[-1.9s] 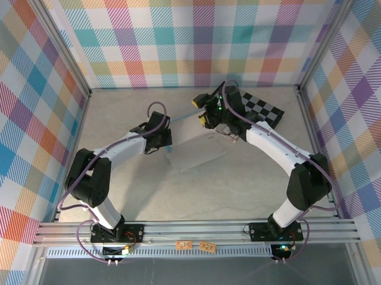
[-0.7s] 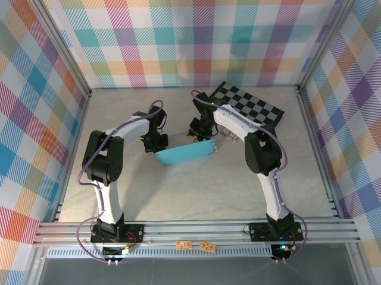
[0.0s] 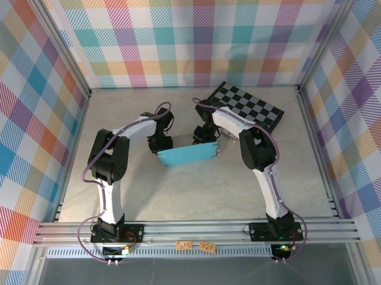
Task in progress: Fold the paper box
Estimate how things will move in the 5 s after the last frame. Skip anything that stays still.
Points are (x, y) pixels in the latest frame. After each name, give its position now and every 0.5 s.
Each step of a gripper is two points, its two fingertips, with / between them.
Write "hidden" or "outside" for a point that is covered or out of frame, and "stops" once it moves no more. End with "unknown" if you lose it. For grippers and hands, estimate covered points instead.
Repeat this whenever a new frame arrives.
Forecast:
blue and white paper box: (187, 148) (189, 149) (189, 140) (188, 131) (188, 128) (190, 127) (191, 127) (190, 128) (190, 130) (190, 133) (194, 128)
robot's left gripper: (164, 155)/(167, 154) (166, 154)/(166, 154) (162, 132)/(162, 132) (157, 126)/(158, 126) (158, 118)/(158, 118) (161, 115)/(161, 115) (161, 115)/(161, 115) (160, 113)/(161, 113) (161, 115)/(161, 115) stops
robot's right gripper: (196, 148)/(199, 149) (195, 145)/(200, 147) (208, 98)/(217, 105) (220, 108)/(229, 116) (223, 99)/(230, 111) (224, 85)/(227, 93) (224, 91)/(229, 101) (221, 97)/(225, 105) (221, 105)/(223, 110) (220, 110)/(220, 111) (217, 105)/(217, 105)

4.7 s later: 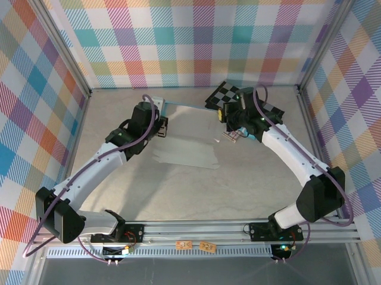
blue and white paper box: (191, 134) (195, 123) (196, 123) stops
robot's left gripper: (161, 118)/(161, 118) (164, 116)/(164, 116) (165, 113)/(165, 113) (165, 113)/(165, 113) (166, 113)/(166, 113) (165, 113)/(165, 113) (165, 113)/(165, 113) (165, 113)/(165, 113) stops
robot's right gripper: (219, 114)/(219, 114) (216, 97)/(213, 105) (242, 60)/(242, 74) (222, 84)/(228, 91) (216, 91)/(224, 98) (212, 91)/(217, 99) (212, 91)/(212, 91) (212, 87)/(212, 95) (209, 89)/(209, 90) (213, 81)/(216, 94) (229, 120)/(234, 128)

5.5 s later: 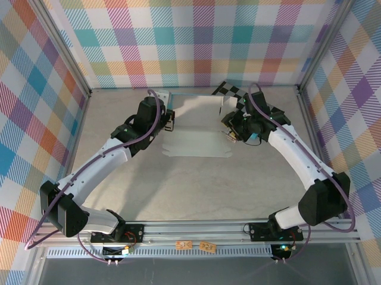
blue and white paper box: (199, 123) (199, 123) (199, 120) (196, 119) (196, 117) (196, 114) (192, 102) (196, 99) (194, 100) (193, 103) (194, 103)
robot's left gripper: (168, 111)/(168, 111) (168, 111)/(168, 111) (168, 110)/(168, 110) (166, 107)/(166, 107) (164, 108)/(164, 108) (166, 109)/(166, 109) (160, 96)/(160, 96) (169, 99)/(169, 99) (171, 98)/(171, 98) (172, 100)/(172, 100) (172, 102)/(172, 102)
robot's right gripper: (224, 123)/(230, 131) (223, 126)/(228, 132) (224, 123)/(225, 125) (219, 119)/(219, 119) (209, 120)/(211, 121) (199, 114)/(206, 116) (252, 78)/(257, 84) (241, 89)/(242, 92) (229, 89)/(231, 91) (220, 94)/(224, 95) (215, 97)/(221, 97)

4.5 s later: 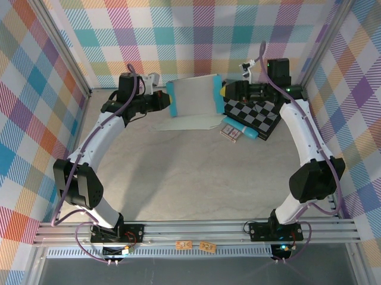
blue and white paper box: (193, 103) (194, 103) (196, 105) (201, 110) (203, 112) (204, 113) (202, 128) (200, 146) (199, 155) (198, 157) (198, 160)
robot's left gripper: (172, 100)/(172, 100) (172, 102)/(172, 102) (171, 104)/(171, 104) (174, 106)/(174, 106) (174, 107)/(174, 107) (175, 107)/(175, 107) (175, 109)/(175, 109) (176, 140)/(176, 140) (178, 158)/(178, 158) stops
robot's right gripper: (220, 93)/(224, 95) (215, 97)/(221, 97) (214, 99)/(221, 98) (224, 101)/(224, 101) (222, 102)/(224, 102) (220, 103)/(223, 102) (224, 104)/(224, 104) (220, 141)/(221, 141) (220, 160)/(220, 160) (220, 162)/(220, 162) (222, 163)/(222, 163)

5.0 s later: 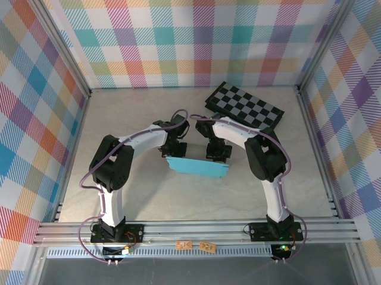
blue and white paper box: (198, 160) (196, 158) (195, 157) (194, 156) (194, 155) (195, 153) (195, 152) stops
robot's left gripper: (178, 157)/(178, 157) (175, 154)/(176, 154) (176, 150)/(176, 150) (177, 150)/(177, 150) (177, 150)/(177, 150) (177, 150)/(177, 150) stops
robot's right gripper: (222, 163)/(222, 163) (219, 160)/(219, 160) (217, 162)/(220, 162) (216, 162)/(220, 163) (214, 162)/(221, 165) (211, 164)/(219, 166) (210, 157)/(220, 159) (208, 148)/(220, 152) (229, 142)/(238, 148) (228, 151)/(234, 156) (224, 146)/(229, 150)

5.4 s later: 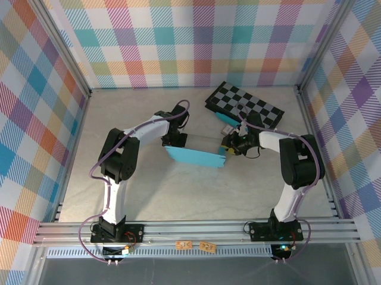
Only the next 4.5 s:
blue and white paper box: (197, 150) (197, 149) (197, 148) (196, 148) (197, 144) (197, 140) (201, 114) (203, 107) stops
robot's left gripper: (178, 147)/(178, 147) (177, 147)/(177, 147) (176, 147)/(176, 147) (176, 147)/(176, 147) (176, 147)/(176, 147) (173, 134)/(173, 135) (174, 107)/(174, 107) (176, 100)/(176, 100) (177, 103)/(177, 103) (175, 104)/(175, 104)
robot's right gripper: (221, 146)/(225, 149) (218, 144)/(221, 147) (215, 142)/(219, 144) (215, 143)/(218, 144) (217, 145)/(218, 145) (217, 129)/(223, 130) (256, 96)/(260, 99) (240, 89)/(242, 90) (230, 89)/(233, 88) (224, 90)/(229, 89)

